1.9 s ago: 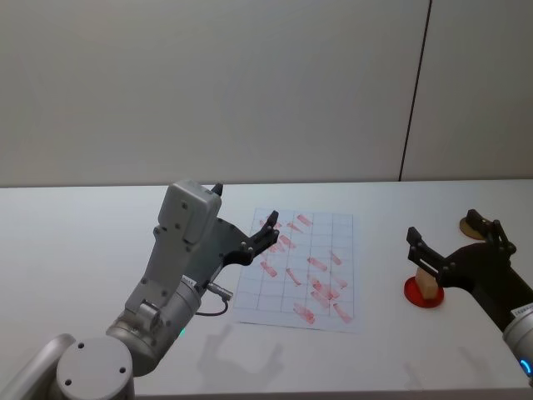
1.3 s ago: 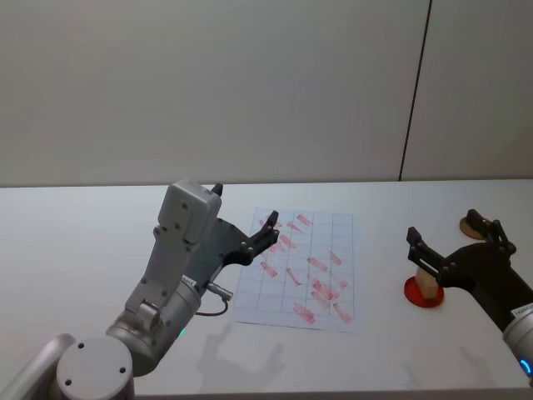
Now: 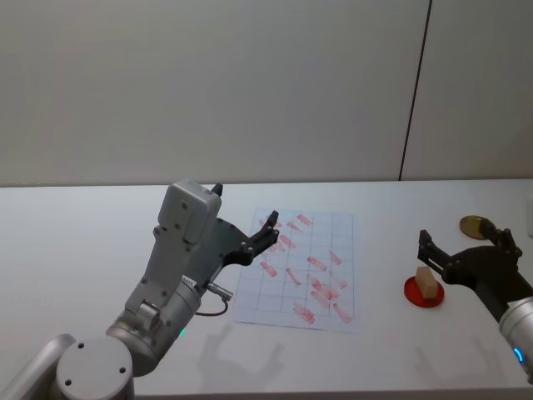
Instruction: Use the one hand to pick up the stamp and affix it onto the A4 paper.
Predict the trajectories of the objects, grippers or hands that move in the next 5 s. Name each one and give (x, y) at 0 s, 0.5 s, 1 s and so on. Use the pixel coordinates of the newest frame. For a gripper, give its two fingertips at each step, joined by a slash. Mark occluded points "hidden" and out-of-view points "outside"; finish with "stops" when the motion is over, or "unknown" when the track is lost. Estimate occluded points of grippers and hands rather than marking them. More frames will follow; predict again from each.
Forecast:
tan stone stamp: (426, 283) (426, 283) (426, 283) (426, 283) (426, 283) (427, 282) (427, 278) (428, 274) (424, 262) (396, 229) (353, 238)
right gripper: (423, 232)/(484, 220) (427, 241)/(486, 233) (425, 251)/(479, 244) (423, 259)/(470, 253) (422, 267)/(460, 263) (422, 274)/(451, 270) (422, 271)/(447, 267) (423, 269)/(443, 265) (420, 259)/(436, 255) (393, 227)/(409, 222) (349, 235)/(364, 229)

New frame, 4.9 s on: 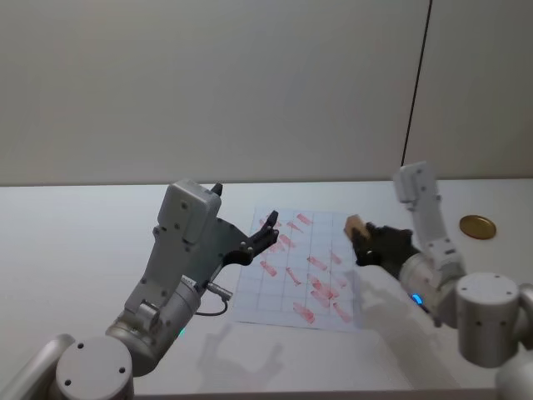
tan stone stamp: (357, 233) (336, 258) (330, 268) (324, 278) (324, 283) (326, 276) (338, 227) (367, 204) (405, 220) (426, 250) (431, 271)
right gripper: (354, 230)/(369, 224) (331, 253)/(346, 248) (326, 264)/(340, 258) (321, 275)/(335, 269) (321, 279)/(334, 273) (323, 274)/(337, 268) (333, 225)/(349, 220) (361, 202)/(378, 198) (399, 217)/(416, 215) (420, 247)/(437, 245) (420, 266)/(442, 264)

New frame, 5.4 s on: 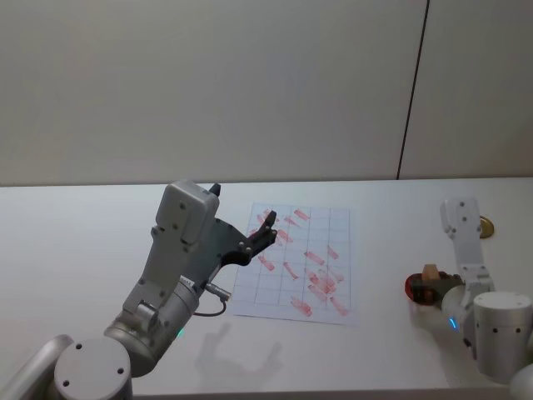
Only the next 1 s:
right gripper: (415, 276)/(442, 273) (405, 256)/(450, 252) (403, 219)/(458, 214)

